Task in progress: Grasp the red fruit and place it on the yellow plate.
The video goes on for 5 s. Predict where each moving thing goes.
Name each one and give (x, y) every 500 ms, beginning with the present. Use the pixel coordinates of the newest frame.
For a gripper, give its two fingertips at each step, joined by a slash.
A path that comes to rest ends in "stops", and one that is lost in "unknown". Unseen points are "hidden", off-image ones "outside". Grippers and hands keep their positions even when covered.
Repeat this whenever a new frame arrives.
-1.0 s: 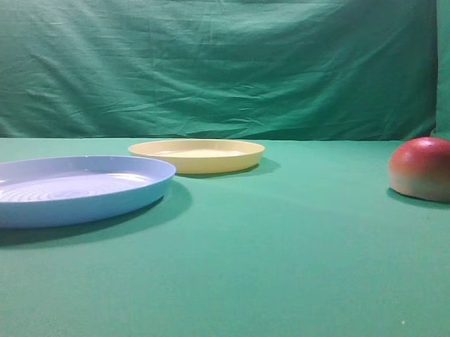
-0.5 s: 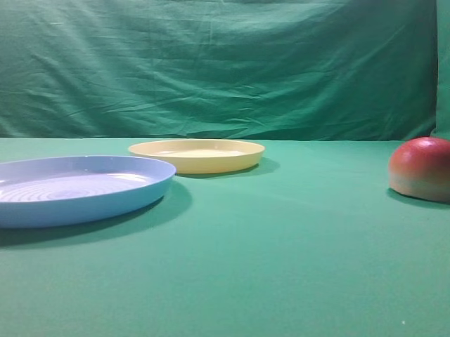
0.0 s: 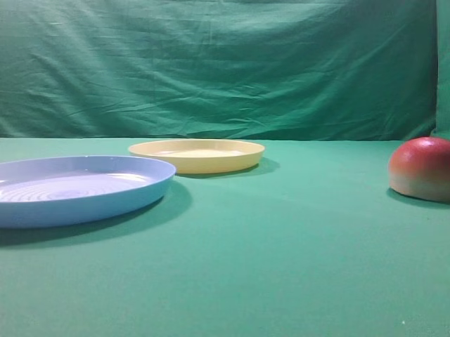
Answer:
red fruit: (427, 170) (427, 170) (427, 170) (427, 170) (427, 170) (427, 170) (428, 170) (430, 170) (382, 113) (302, 103) (220, 132)
black robot gripper: outside outside outside outside outside outside (422, 98)/(449, 90) (403, 168)/(449, 158) (359, 130)/(404, 118) (281, 115)/(327, 103) (194, 139)/(248, 128)

